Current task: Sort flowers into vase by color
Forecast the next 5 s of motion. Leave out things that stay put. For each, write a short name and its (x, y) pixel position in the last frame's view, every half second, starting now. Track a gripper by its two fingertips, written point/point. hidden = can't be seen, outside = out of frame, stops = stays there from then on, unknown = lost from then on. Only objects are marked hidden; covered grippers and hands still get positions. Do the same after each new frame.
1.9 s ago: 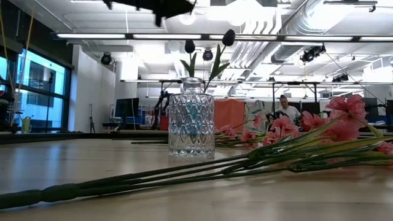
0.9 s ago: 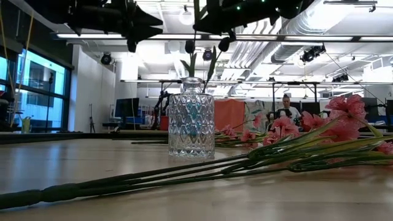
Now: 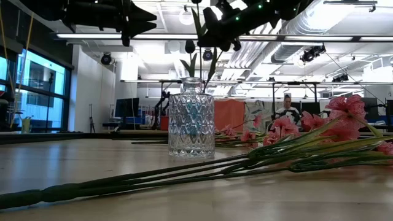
dark tulip with green leaves: (200, 41) (203, 64) (208, 38) (208, 50) (208, 62) (212, 67) (217, 64) stops
robot's left gripper: (157, 26)/(157, 19) (151, 28)/(151, 22) (147, 31)/(147, 25) (147, 31)/(147, 25) (147, 31)/(147, 26) (147, 31)/(147, 26) (148, 32)/(147, 27) (162, 86)/(158, 83) (173, 124)/(171, 125) (174, 143)/(172, 144) (167, 142)/(167, 142)
robot's right gripper: (198, 45)/(199, 46) (198, 42)/(208, 52) (207, 7)/(216, 25) (195, 25)/(205, 41) (191, 30)/(203, 45) (203, 13)/(215, 27) outside outside outside/(266, 0) outside outside

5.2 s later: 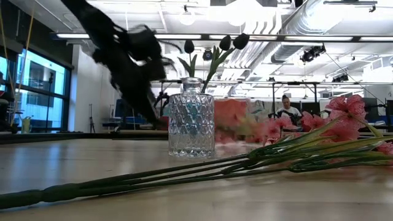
pink flower bunch: (220, 125) (161, 50) (136, 3) (167, 2) (174, 5) (179, 9) (178, 9) hidden (185, 4) (186, 15) (191, 27)
robot's left gripper: (153, 122)/(153, 122) (142, 23)/(142, 23) outside outside outside outside outside (159, 15)/(160, 7) (141, 20)/(140, 8) (137, 10)/outside (137, 12)/outside

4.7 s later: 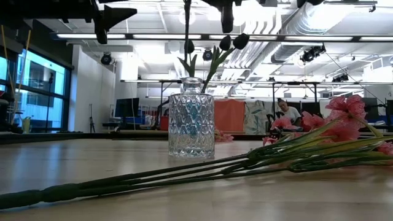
clear patterned glass vase: (192, 120) (192, 120) (195, 120) (198, 120) stops
pink flower bunch: (187, 21) (193, 30) (191, 37) (188, 44) (185, 49) stops
pink flower bunch: (264, 153) (264, 153) (264, 153) (264, 153) (264, 153) (264, 153) (264, 153) (264, 153) (264, 153) (265, 153) (274, 152)
robot's left gripper: (137, 11)/outside (137, 12)/outside (142, 24)/(142, 13) (142, 24)/(142, 13) (119, 48)/(119, 39) (58, 62)/(48, 45) outside outside (86, 169)/(69, 170) (125, 197)/(117, 206) (93, 206)/(93, 206)
robot's right gripper: outside outside (179, 9)/(179, 9) (186, 3)/(188, 17) outside/(246, 23) outside/(258, 10) outside/(264, 21) (278, 9)/(274, 32) stops

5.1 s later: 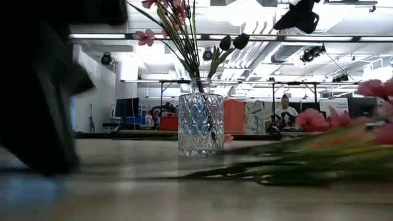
pink flower bunch: (185, 48) (185, 48) (185, 48) (185, 48) (185, 48) (185, 48) (185, 48) (185, 48) (185, 49) (191, 49) (202, 50)
pink flower bunch: (276, 152) hidden hidden hidden hidden hidden hidden hidden (368, 12) hidden hidden
robot's left gripper: (65, 170)/(65, 170) outside outside outside outside outside outside outside outside outside outside
robot's right gripper: (279, 1)/(276, 29) outside outside outside outside outside outside outside outside outside outside

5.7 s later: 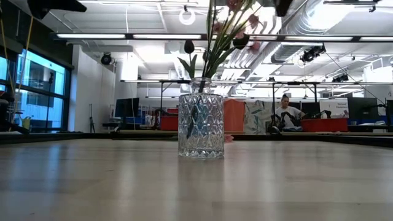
pink flower bunch: (217, 50) (200, 48) (202, 48) (196, 48) (198, 48) (200, 48) (199, 48) (200, 48) (199, 48) (197, 48) (195, 48)
pink flower bunch: hidden hidden hidden hidden hidden hidden (237, 14) (207, 20) (197, 24) (199, 30) (201, 35)
robot's left gripper: (87, 9)/outside outside outside outside outside outside outside outside outside stops

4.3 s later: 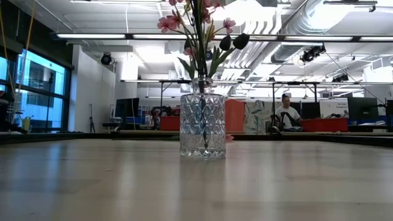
pink flower bunch: (198, 28) (200, 33) (201, 38) (199, 39) stops
long-stemmed pink flower: (183, 138) (183, 138) (183, 138) (183, 138) (183, 138) (183, 138) (183, 138) (183, 138) (182, 138) (174, 127) (148, 77)
robot's left gripper: outside outside outside outside outside (124, 68)/(129, 63) (145, 107)/(148, 106) (152, 125)/(155, 126) (145, 140)/(146, 141) (138, 139)/(138, 139) (129, 99)/(129, 99)
robot's right gripper: outside outside outside outside outside/(327, 26) (284, 7)/(290, 35) (255, 13)/(264, 36) (241, 4)/(252, 30) outside/(245, 25) outside/(243, 22) outside/(241, 19)

